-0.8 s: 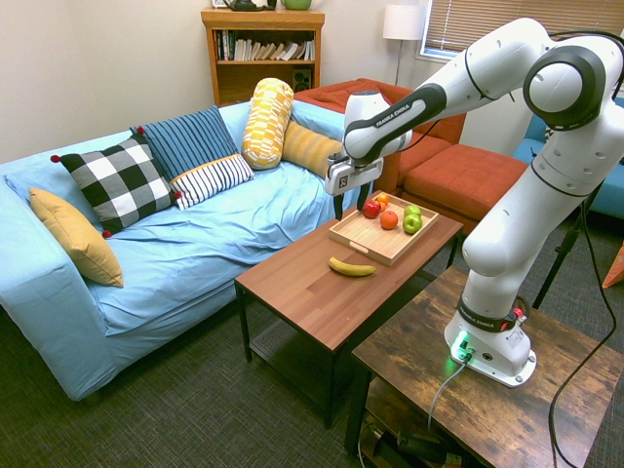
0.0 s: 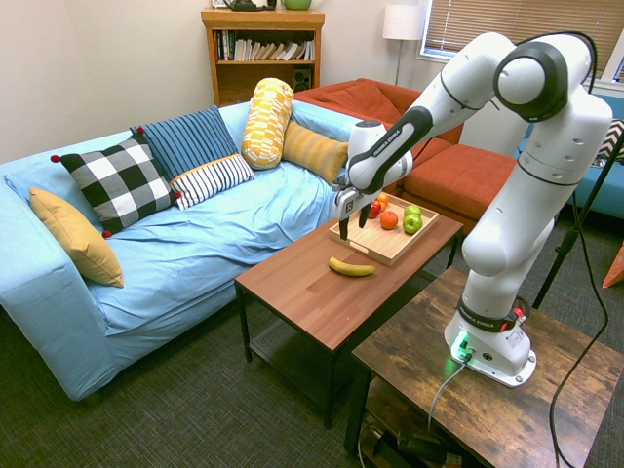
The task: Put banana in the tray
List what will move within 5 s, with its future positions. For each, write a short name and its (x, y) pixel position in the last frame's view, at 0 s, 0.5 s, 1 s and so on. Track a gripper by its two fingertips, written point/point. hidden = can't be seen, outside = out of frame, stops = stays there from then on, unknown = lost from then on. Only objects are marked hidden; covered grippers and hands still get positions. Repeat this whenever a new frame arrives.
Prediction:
yellow banana: (351, 268) (351, 268) (351, 268) (351, 268) (351, 269) (354, 265) (362, 238) (374, 224) (377, 228) (378, 234) (379, 236)
robot gripper: (344, 240)/(362, 227) (344, 257)/(360, 245) (344, 270)/(360, 258) (345, 275)/(360, 264) (346, 278)/(358, 268) (347, 271)/(355, 263) (354, 242)/(361, 235) (364, 227)/(373, 221) (368, 230)/(376, 225) (369, 236)/(378, 231) (371, 239)/(380, 233)

